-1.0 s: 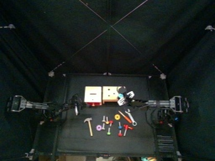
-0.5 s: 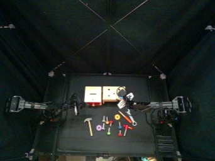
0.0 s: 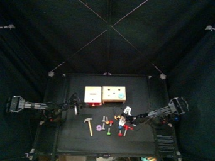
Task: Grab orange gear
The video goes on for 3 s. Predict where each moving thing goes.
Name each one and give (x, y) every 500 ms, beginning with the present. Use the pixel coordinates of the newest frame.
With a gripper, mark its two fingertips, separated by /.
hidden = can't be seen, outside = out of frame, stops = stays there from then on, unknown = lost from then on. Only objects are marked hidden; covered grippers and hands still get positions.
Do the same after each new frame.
robot's right gripper: (116, 117)/(119, 111) (115, 121)/(117, 114) stops

